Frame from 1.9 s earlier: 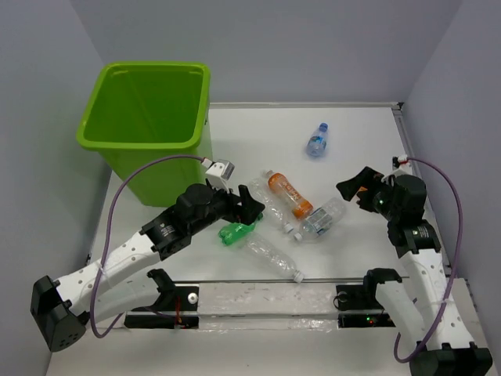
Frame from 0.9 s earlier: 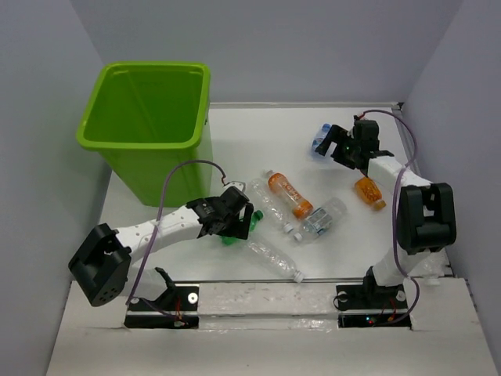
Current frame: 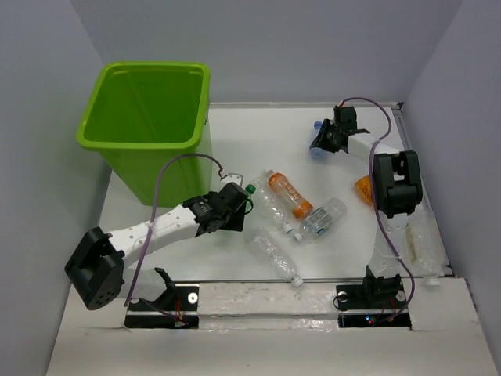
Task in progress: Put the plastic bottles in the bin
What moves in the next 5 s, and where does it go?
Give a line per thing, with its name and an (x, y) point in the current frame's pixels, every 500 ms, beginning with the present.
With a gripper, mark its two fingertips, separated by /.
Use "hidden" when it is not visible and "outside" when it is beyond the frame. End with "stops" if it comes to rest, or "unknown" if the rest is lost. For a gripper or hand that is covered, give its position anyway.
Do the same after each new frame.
green bottle: (237, 207) (224, 123) (150, 74) hidden (163, 147) (164, 150) (164, 150) (164, 150) (164, 150) (164, 150) hidden
small blue-capped bottle: (318, 142) (315, 118) (270, 107) (168, 68) (152, 133) (149, 148) (149, 149) (149, 149) (149, 149) (149, 149) hidden
clear unlabelled bottle: (276, 255) (276, 255) (276, 255) (276, 255) (276, 255) (276, 255) (276, 255) (276, 255) (271, 257) (266, 262) (181, 144)
clear bottle with blue-white label: (322, 219) (322, 219) (322, 219) (322, 219) (322, 219) (322, 219) (322, 219) (322, 221) (325, 222) (331, 214) (323, 202)
robot's left gripper: (220, 220)/(238, 223) (228, 146)/(248, 149) (140, 103)/(171, 89) (121, 132)/(151, 120) (172, 166)/(197, 167) (224, 195)/(246, 201) (241, 242)/(268, 243) (253, 246)/(279, 244) (253, 245)/(275, 243) (253, 241)/(273, 242) (175, 130)/(196, 121)
robot's right gripper: (315, 145)/(321, 147) (318, 116)/(328, 119) (263, 116)/(275, 112) (164, 83)/(178, 74) (201, 119)/(215, 108) (310, 183)/(330, 183) (323, 200)/(347, 209) (320, 206)/(344, 217) (319, 208)/(337, 216) (332, 196)/(349, 205) (320, 186)/(336, 192)

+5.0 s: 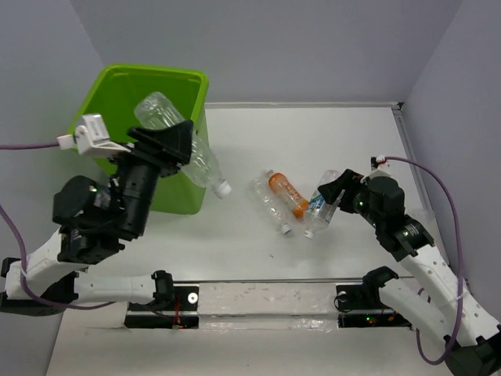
clear unlabelled bottle: (181, 143) (132, 63) (151, 129) hidden hidden hidden hidden hidden hidden hidden hidden
clear bottle with blue-white label: (323, 202) (280, 196) (240, 140) (183, 94) (151, 150) hidden hidden hidden hidden hidden hidden
clear unlabelled bottle: (271, 204) (271, 204) (271, 204) (271, 204) (271, 204) (271, 204) (271, 204) (271, 204) (271, 202) (262, 201) (251, 190)
short orange bottle: hidden (369, 193) hidden (369, 193) (369, 193) (369, 193) (369, 193) (369, 193) (359, 190) (344, 200) (340, 183)
robot's left gripper: (175, 130)/(195, 121) (99, 56)/(125, 36) (125, 81)/(154, 64) (100, 130)/(131, 118) (175, 148)/(198, 151) (261, 176)/(286, 185) (250, 212)/(277, 213) (250, 210)/(275, 206) (254, 205)/(278, 200) (248, 203)/(270, 198) (247, 197)/(264, 195)
robot's right gripper: (320, 186)/(336, 192) (271, 180)/(288, 177) (234, 125)/(254, 117) (168, 65)/(190, 57) (179, 90)/(206, 78) (355, 139)/(380, 149) (388, 177)/(412, 195) (358, 179)/(381, 188) (349, 187)/(362, 192) (334, 197)/(347, 203) (328, 180)/(340, 184)

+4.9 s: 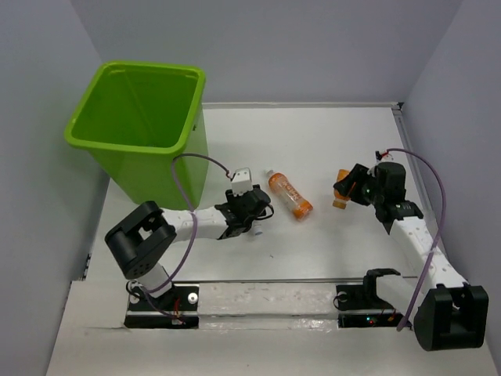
clear unlabelled bottle: (253, 204) (242, 135) (196, 121) hidden hidden hidden hidden hidden hidden hidden hidden
short orange bottle: (342, 188) (332, 161) (272, 132) (203, 89) hidden (164, 149) stops
large clear square bottle: (423, 245) (423, 245) (423, 245) (423, 245) (423, 245) (423, 245) (423, 245) (423, 244) (414, 228) (375, 199) (353, 187)
robot's left gripper: (243, 205)/(259, 202) (248, 143)/(267, 142) (134, 68)/(156, 53) (107, 87)/(138, 67) (116, 101)/(146, 98) (260, 163)/(283, 171) (270, 191)/(295, 198) (272, 192)/(296, 200) (271, 193)/(295, 201) (263, 195)/(288, 197) (265, 198)/(290, 194)
robot's right gripper: (334, 186)/(346, 191) (325, 155)/(336, 157) (258, 155)/(270, 151) (190, 86)/(204, 81) (160, 102)/(185, 91) (371, 145)/(397, 159) (422, 197)/(446, 218) (420, 207)/(440, 229) (406, 193)/(416, 210) (362, 169)/(368, 184) (338, 130)/(346, 146)

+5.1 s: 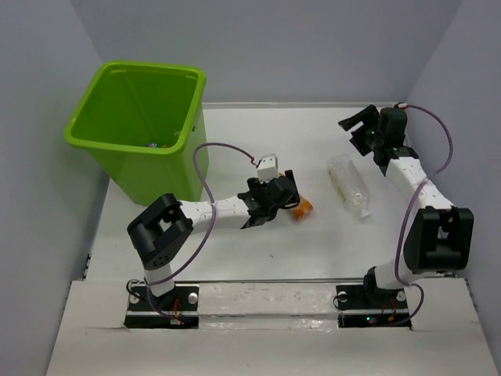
tall orange-labelled bottle: (290, 195) (288, 193) (286, 191) (286, 183) (288, 158) (165, 65) (144, 127) (142, 129) stops
large clear square bottle: (349, 185) (349, 185) (344, 185) (342, 186) (343, 179) (312, 165) (238, 174) (189, 124) (140, 83) (154, 119) (161, 134)
robot's left gripper: (268, 194)/(293, 189) (268, 188)/(291, 183) (273, 184)/(293, 182) (273, 186)/(289, 185) (279, 146)/(297, 146) (150, 60)/(170, 48) (120, 80)/(148, 58) (109, 134)/(137, 133) (154, 188)/(179, 184) (167, 191)/(190, 190) (179, 188)/(202, 192)
robot's right gripper: (341, 123)/(352, 139) (349, 165)/(373, 172) (335, 179)/(359, 180) (324, 186)/(348, 183) (331, 180)/(353, 180) (301, 167)/(324, 164) (228, 183)/(250, 167) (180, 142)/(203, 122) (126, 90)/(154, 66) (132, 97)/(158, 74) (229, 91)/(234, 86)

